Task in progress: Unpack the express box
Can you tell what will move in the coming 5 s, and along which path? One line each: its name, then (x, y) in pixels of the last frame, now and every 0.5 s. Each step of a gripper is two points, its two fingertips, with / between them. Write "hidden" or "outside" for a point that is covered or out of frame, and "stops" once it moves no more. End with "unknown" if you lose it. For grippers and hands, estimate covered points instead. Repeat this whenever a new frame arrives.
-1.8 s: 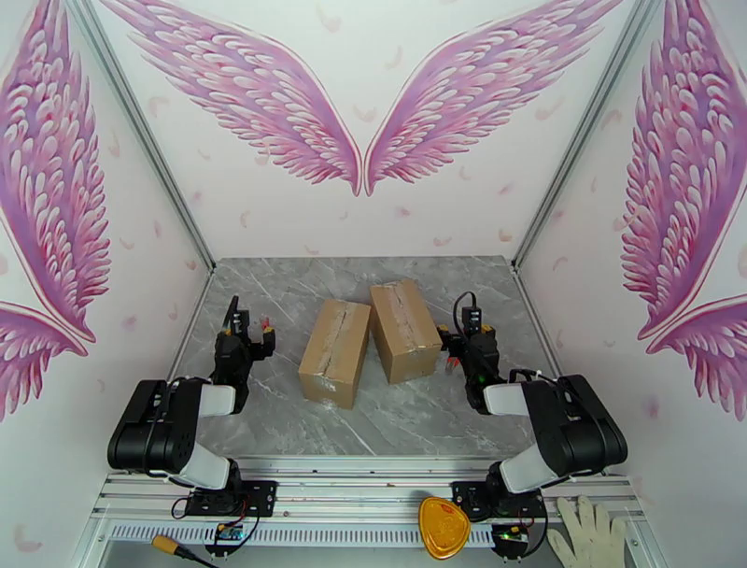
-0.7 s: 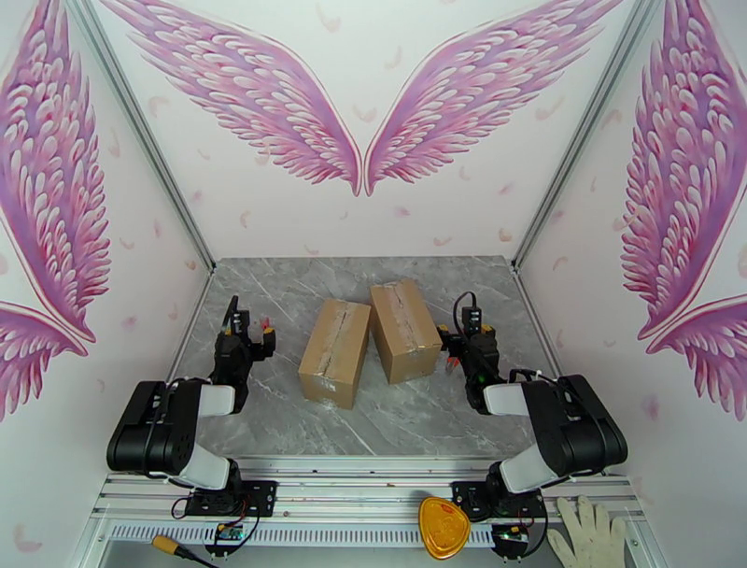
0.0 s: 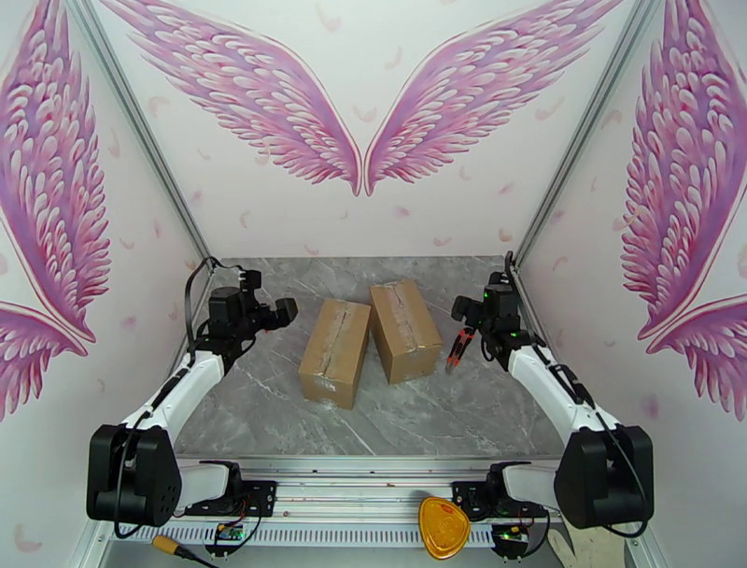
taped cardboard box: (335, 353) (335, 353) (335, 353) (339, 352) (349, 351) (366, 347) (374, 346) (375, 346) (362, 344) (347, 342) (339, 346)
taped cardboard box: (405, 331) (405, 331) (405, 331) (406, 331) (410, 330) (421, 329) (428, 328) (428, 328) (418, 324) (402, 316) (382, 300)
orange and black utility knife: (461, 346) (461, 346) (461, 346) (463, 337) (469, 314) (477, 298) (483, 318) (483, 352) (460, 356) (435, 348) (420, 323)
left gripper: (242, 306)/(288, 307) (267, 327)/(312, 331) (278, 335)/(320, 338) (289, 339)/(331, 343) (302, 339)/(344, 343) (322, 336)/(362, 340) (321, 317)/(358, 326) (333, 285)/(369, 290) (338, 276)/(373, 280) (330, 279)/(366, 282) (288, 300)/(326, 300)
right gripper: (459, 309)/(500, 313) (456, 321)/(486, 330) (453, 333)/(478, 341) (454, 331)/(474, 339) (462, 310)/(477, 316) (472, 295)/(483, 299) (478, 313)/(489, 318) (478, 345)/(489, 349) (455, 349)/(467, 352) (429, 341)/(442, 343) (414, 316)/(426, 317)

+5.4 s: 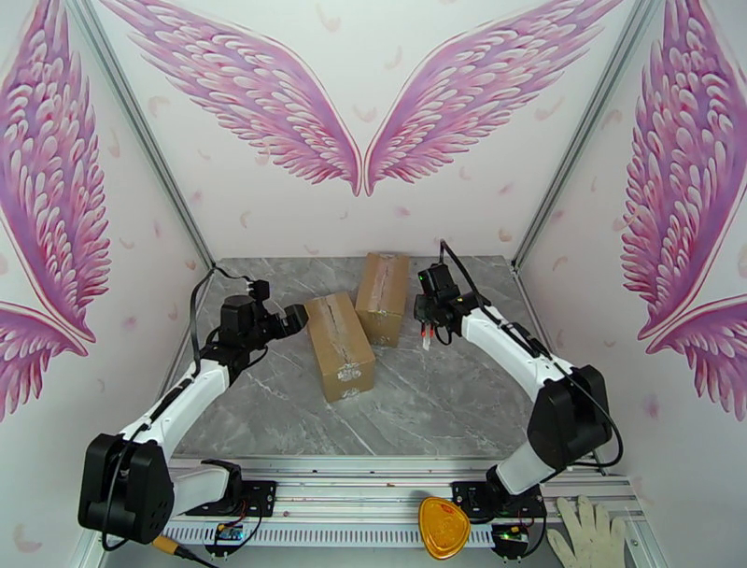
taped cardboard box: (340, 346) (345, 348) (366, 340) (375, 337) stops
taped cardboard box: (383, 299) (385, 298) (390, 289) stops
orange and black utility knife: (426, 320) (432, 330) (442, 320) (449, 300) (443, 277) (425, 265) (417, 267) (416, 269) (421, 269) stops
left gripper: (268, 313)/(307, 312) (303, 344)/(337, 352) (343, 341)/(376, 361) (360, 330)/(385, 352) (376, 305)/(390, 323) (403, 282)/(413, 297) (411, 284)/(419, 296) stops
right gripper: (420, 314)/(432, 314) (425, 323)/(438, 323) (435, 315)/(448, 316) (442, 297)/(455, 299) (435, 277)/(448, 280) (417, 268)/(430, 272) (410, 271)/(422, 276) (409, 273)/(420, 278) (414, 274)/(429, 271) (415, 280)/(437, 262) (409, 281)/(425, 261)

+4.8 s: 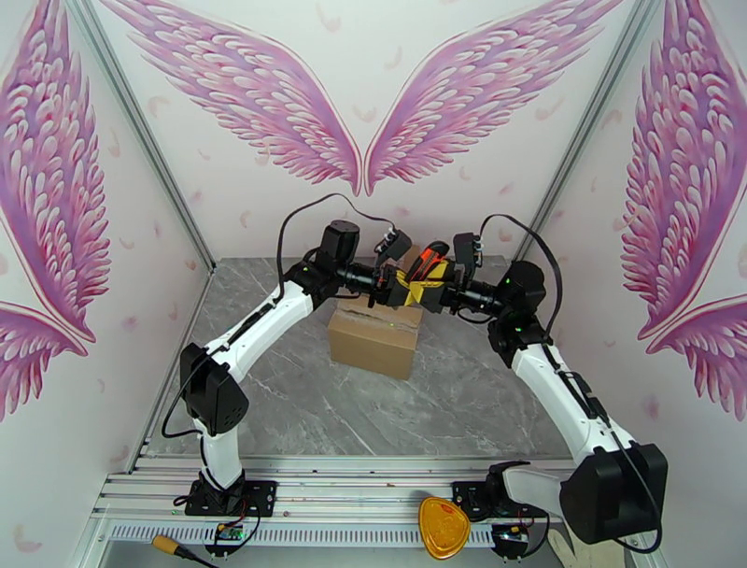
orange and black utility knife: (424, 269) (425, 270) (425, 272) (426, 274) (429, 275) (414, 274) (373, 275) (358, 279) (347, 283) (344, 287) (345, 290)
left gripper: (412, 285)/(417, 295) (413, 291)/(419, 304) (414, 290)/(421, 303) (413, 284)/(423, 303) (382, 279)/(402, 299) (331, 288)/(361, 298) (310, 299)/(337, 307) stops
right gripper: (410, 285)/(430, 264) (409, 273)/(419, 256) (412, 279)/(418, 269) (412, 280)/(418, 271) (415, 278)/(421, 270) (402, 274)/(409, 268) (361, 276)/(369, 270) (346, 279)/(354, 273) (336, 283)/(344, 277) (334, 287)/(342, 281) (335, 289)/(343, 284)

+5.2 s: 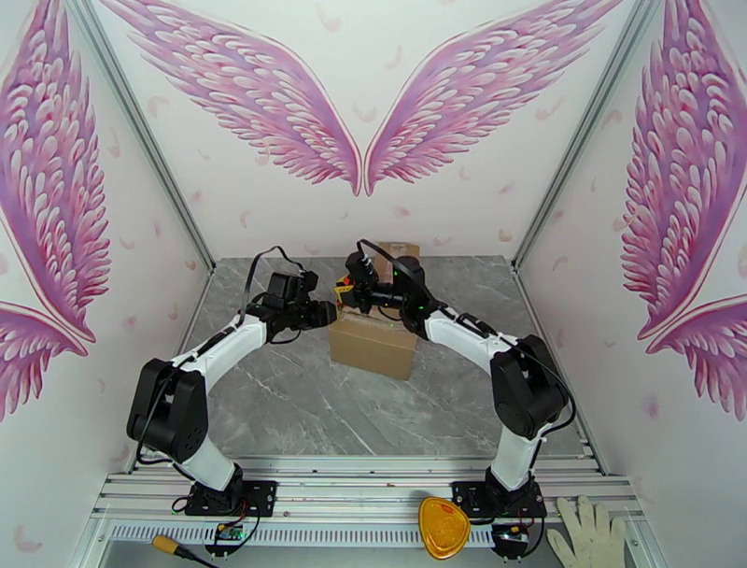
orange and black utility knife: (345, 291) (350, 293) (357, 295) (363, 297) (367, 298) (370, 299) (374, 300) (377, 300) (381, 300) (386, 304) (391, 305)
right gripper: (336, 290)/(344, 285) (341, 292)/(349, 288) (348, 294)/(356, 289) (353, 296)/(361, 292) (359, 298)/(366, 293) (362, 299)/(369, 294) (365, 300)/(373, 295) (368, 300)/(376, 296) (371, 300)/(379, 296) (377, 303)/(385, 298) (382, 303)/(390, 299)

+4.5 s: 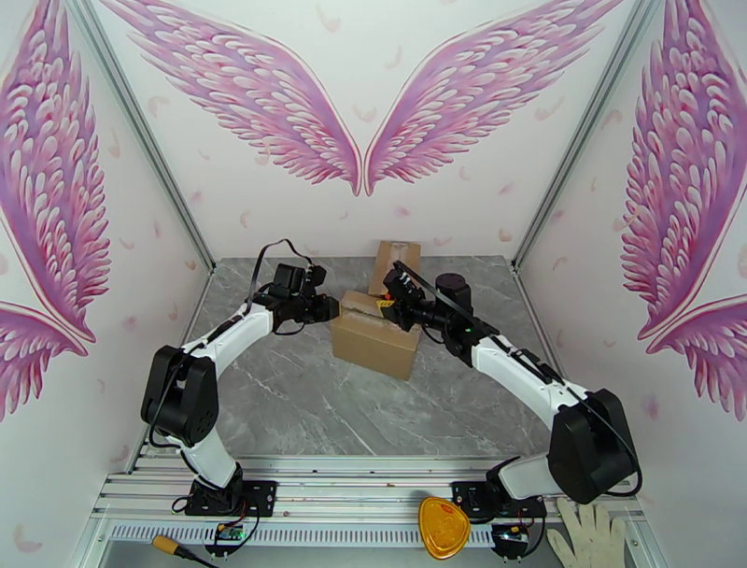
taped cardboard box: (377, 335) (377, 335) (377, 335) (378, 335) (378, 335) (379, 335) (380, 336) (382, 337) (385, 339) (389, 339) (395, 335)
orange and black utility knife: (386, 304) (391, 305) (397, 305) (402, 307) (407, 309) (413, 312) (418, 315) (423, 319) (426, 323) (434, 321) (446, 309)
right gripper: (377, 303)/(385, 298) (382, 303)/(390, 299) (387, 305)/(395, 300) (393, 306)/(401, 302) (398, 309)/(406, 304) (403, 311)/(411, 307) (409, 314)/(417, 310) (413, 318)/(421, 314) (417, 323)/(425, 318) (425, 319)/(433, 314) (437, 307)/(445, 301)

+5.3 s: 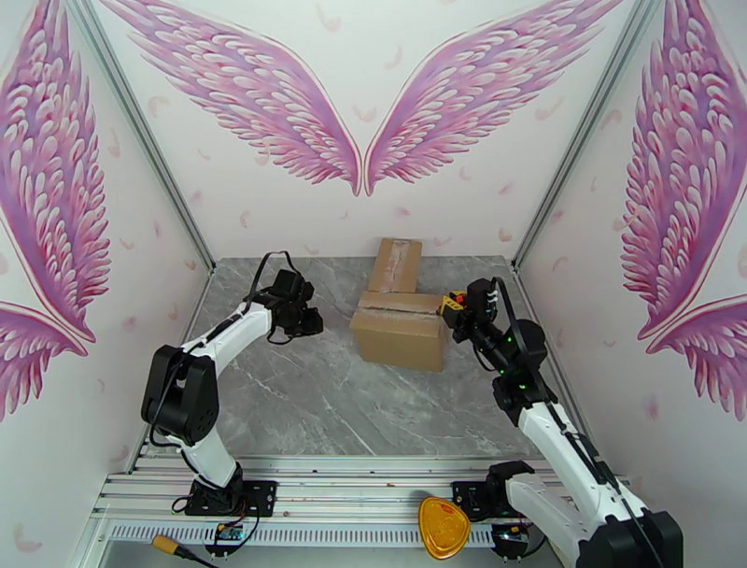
taped cardboard box: (399, 332) (377, 337) (379, 337) (378, 337) (373, 336) stops
orange and black utility knife: (452, 304) (413, 312) (445, 290) (459, 314) (434, 323) (441, 317) (451, 319) (451, 319) stops
left gripper: (306, 311)/(322, 326) (294, 288)/(326, 293) (331, 285)/(361, 293) (331, 301)/(359, 310) (321, 309)/(349, 319) (327, 304)/(351, 322) (362, 304)/(372, 347) (381, 300)/(383, 352) stops
right gripper: (444, 300)/(452, 296) (402, 311)/(410, 305) (435, 286)/(444, 282) (450, 312)/(458, 309) (425, 325)/(433, 321) (431, 319)/(439, 314) (442, 320)/(449, 312) stops

